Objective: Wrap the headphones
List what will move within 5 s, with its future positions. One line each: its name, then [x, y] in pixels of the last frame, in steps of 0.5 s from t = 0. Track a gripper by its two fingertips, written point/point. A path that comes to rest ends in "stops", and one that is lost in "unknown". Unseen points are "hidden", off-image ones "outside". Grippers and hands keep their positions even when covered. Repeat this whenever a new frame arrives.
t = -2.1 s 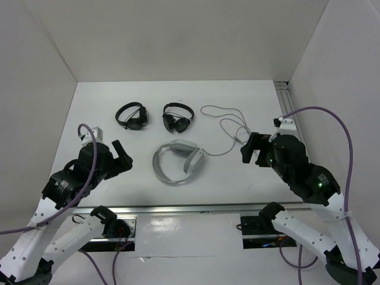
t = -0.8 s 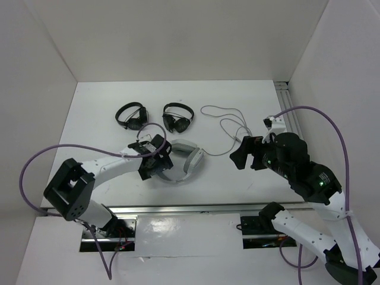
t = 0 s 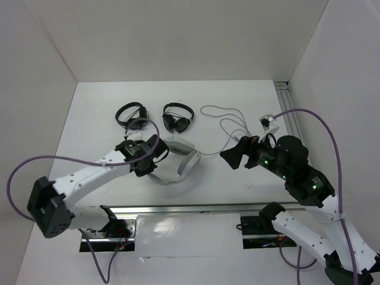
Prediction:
white wired headphones: [175, 159] [161, 123] [150, 124] [145, 125] [149, 127] [162, 132] [164, 126] [153, 118] [152, 117] [149, 116] [140, 119]
robot's left gripper: [146, 169]/[146, 169] [121, 125]/[121, 125] [110, 126]/[110, 126] [106, 127]/[106, 127] [105, 127]/[105, 127] [142, 149]/[142, 149] [146, 141]/[146, 141] [142, 140]/[142, 140] [136, 139]/[136, 139] [140, 139]/[140, 139] [132, 142]/[132, 142]
robot's right gripper: [220, 152]/[237, 148] [207, 140]/[221, 131] [190, 152]/[200, 139] [182, 148]/[189, 139] [185, 143]/[185, 143] [183, 138]/[183, 138] [168, 158]/[168, 158] [156, 167]/[156, 167] [153, 162]/[153, 162] [154, 157]/[154, 157] [145, 167]/[145, 167]

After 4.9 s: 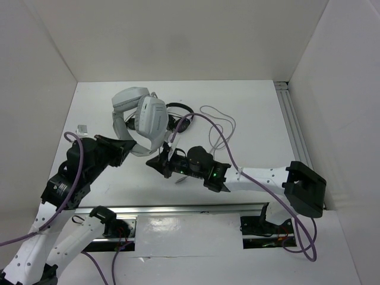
white wired headphones: [141, 118] [138, 121] [149, 123] [148, 122] [151, 124] [165, 140] [169, 150] [174, 143] [179, 143] [183, 146] [181, 149]
robot's left gripper: [134, 141]/[134, 141] [126, 146]/[126, 146] [124, 141]/[124, 141] [122, 138]/[122, 138] [125, 140]/[125, 140] [140, 146]/[140, 146] [136, 146]/[136, 146] [143, 141]/[143, 141] [151, 143]/[151, 143] [151, 136]/[151, 136] [152, 139]/[152, 139]
robot's right gripper: [146, 164]/[146, 164] [137, 175]/[137, 175] [136, 179]/[136, 179] [129, 196]/[128, 193] [139, 166]/[139, 166] [157, 129]/[157, 129] [173, 127]/[173, 127] [185, 107]/[185, 106] [182, 102]/[182, 102] [182, 102]/[182, 102] [177, 109]/[177, 109]

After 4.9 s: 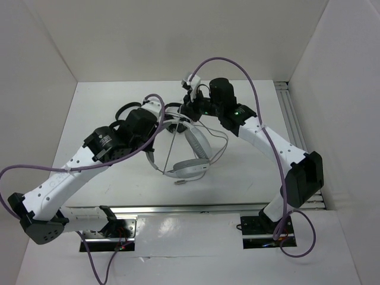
white wired headphones: [182, 150] [177, 147] [172, 114] [151, 83] [140, 96] [153, 128] [151, 124] [150, 120] [149, 120] [148, 121] [156, 147]
robot's left gripper: [152, 140]/[152, 140] [143, 134]/[143, 134] [139, 111]/[139, 111] [113, 86]/[113, 86] [110, 106]/[110, 106] [121, 126]/[121, 126] [124, 134]/[124, 134] [120, 120]/[120, 120] [121, 133]/[121, 133] [120, 134]/[120, 134] [131, 150]/[131, 150]
robot's right gripper: [178, 110]/[178, 110] [162, 112]/[163, 108] [144, 142]/[144, 140] [152, 170]/[152, 170] [136, 184]/[136, 184] [169, 128]/[169, 128] [162, 126]/[162, 126] [155, 156]/[155, 156] [147, 178]/[147, 178] [139, 193]/[139, 193] [147, 154]/[147, 154]

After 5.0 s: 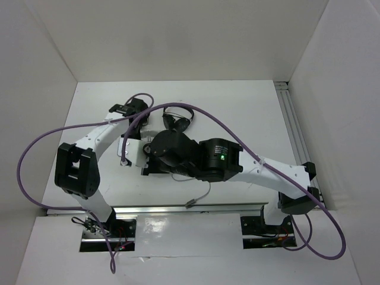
white wired headphones: [156, 147] [170, 156] [180, 159] [173, 145] [164, 119] [153, 81] [145, 106] [158, 138] [175, 151] [179, 152] [175, 120]
robot's left gripper: [131, 150]/[131, 150] [134, 151]/[134, 151] [149, 150]/[149, 150] [136, 142]/[136, 142] [138, 109]/[138, 109] [122, 81]/[122, 81] [116, 109]/[116, 109] [123, 139]/[123, 139] [150, 147]/[150, 147] [147, 138]/[147, 138] [138, 109]/[138, 109]
robot's right gripper: [147, 154]/[147, 154] [187, 105]/[187, 105] [203, 85]/[203, 85] [187, 92]/[187, 92] [156, 132]/[156, 132] [158, 180]/[158, 180] [154, 183]/[154, 183] [194, 125]/[194, 125] [213, 90]/[213, 90] [195, 98]/[195, 98] [157, 142]/[157, 142]

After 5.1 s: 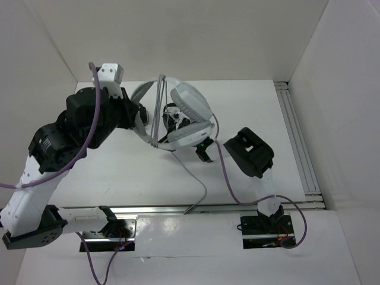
white wired headphones: [175, 114] [156, 106] [154, 115] [160, 117] [161, 119] [147, 123] [147, 133] [165, 137] [171, 130] [181, 147] [174, 155]
robot's left gripper: [137, 106]/[137, 106] [115, 92]/[115, 92] [125, 122]/[125, 122] [129, 122]/[129, 122] [128, 125]/[128, 125] [121, 136]/[121, 136] [120, 144]/[120, 144] [136, 135]/[136, 135] [141, 128]/[141, 128] [148, 138]/[148, 138] [142, 137]/[142, 137]
robot's right gripper: [154, 145]/[154, 145] [153, 179]/[153, 179] [151, 167]/[151, 167] [152, 150]/[152, 150] [154, 152]/[154, 152] [146, 178]/[146, 178] [148, 170]/[148, 170] [171, 111]/[171, 111] [188, 92]/[188, 92] [197, 87]/[197, 87] [185, 102]/[185, 102]

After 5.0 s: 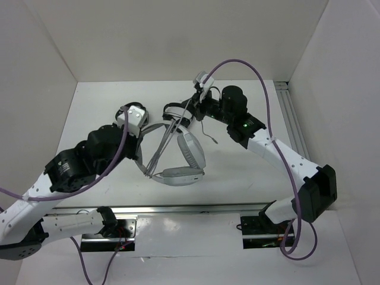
white wired headphones: [173, 155] [174, 150] [178, 138] [179, 128] [177, 122] [174, 119] [168, 112] [161, 107] [165, 134] [177, 169] [179, 179]
robot's left gripper: [142, 137]/[142, 137] [140, 129]/[140, 129] [147, 122]/[147, 122] [146, 118]/[146, 118] [141, 114]/[141, 114] [137, 114]/[137, 114] [136, 112]/[136, 112] [122, 99]/[122, 99] [130, 136]/[130, 136] [161, 161]/[161, 161] [162, 170]/[162, 170]
robot's right gripper: [183, 103]/[183, 103] [168, 118]/[169, 118] [161, 129]/[161, 128] [157, 143]/[157, 142] [154, 147]/[156, 144] [153, 153]/[155, 149] [153, 157]/[153, 156] [147, 178]/[148, 177] [155, 185]/[156, 183] [175, 174]/[175, 172] [184, 160]/[185, 159]

